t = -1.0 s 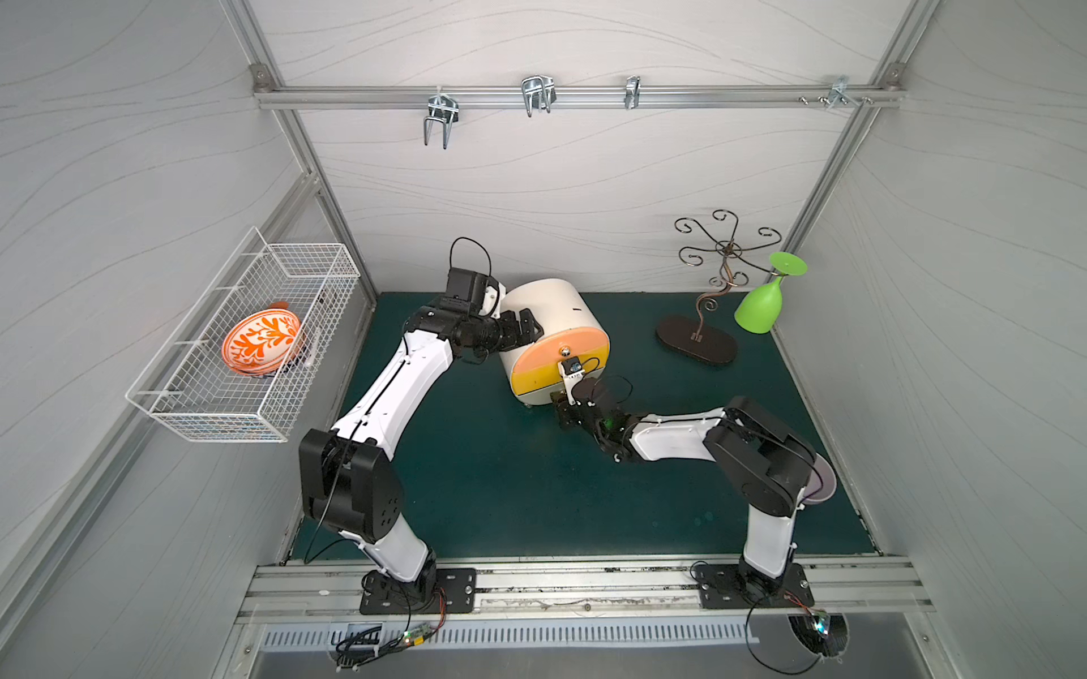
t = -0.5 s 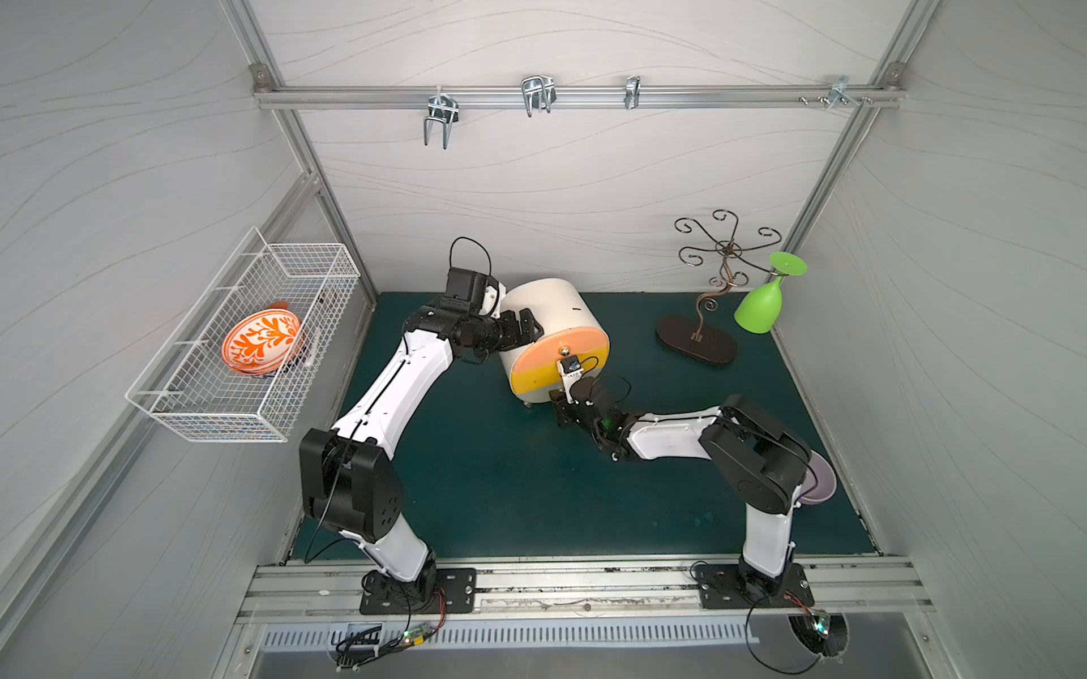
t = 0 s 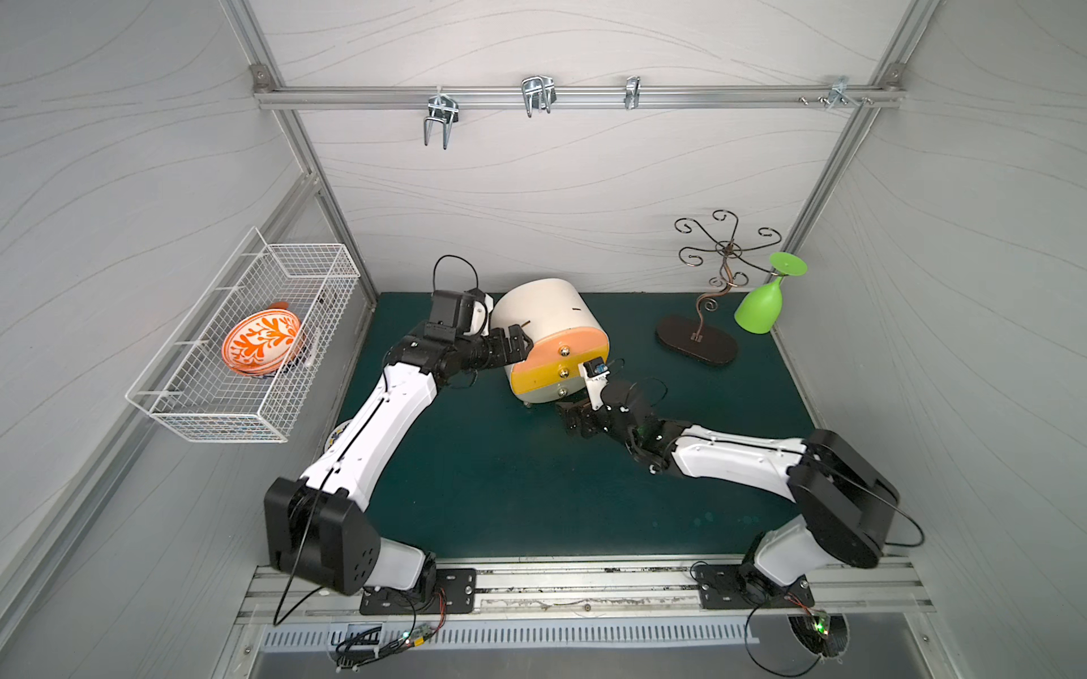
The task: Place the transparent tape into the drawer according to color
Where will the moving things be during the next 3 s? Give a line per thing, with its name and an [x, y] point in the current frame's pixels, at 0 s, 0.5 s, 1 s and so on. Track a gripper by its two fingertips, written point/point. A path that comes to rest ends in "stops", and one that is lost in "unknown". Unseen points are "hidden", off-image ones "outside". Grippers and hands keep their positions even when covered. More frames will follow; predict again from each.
left gripper: [532, 348]/[523, 328] [500, 394]/[496, 371] [485, 413]/[483, 392] [471, 414]/[469, 395] stops
right gripper: [562, 419]/[569, 404] [636, 403]/[635, 382] [678, 404]/[677, 384] [688, 411]/[689, 392] [682, 418]/[684, 399] [680, 411]/[683, 391] [681, 409]/[683, 390]

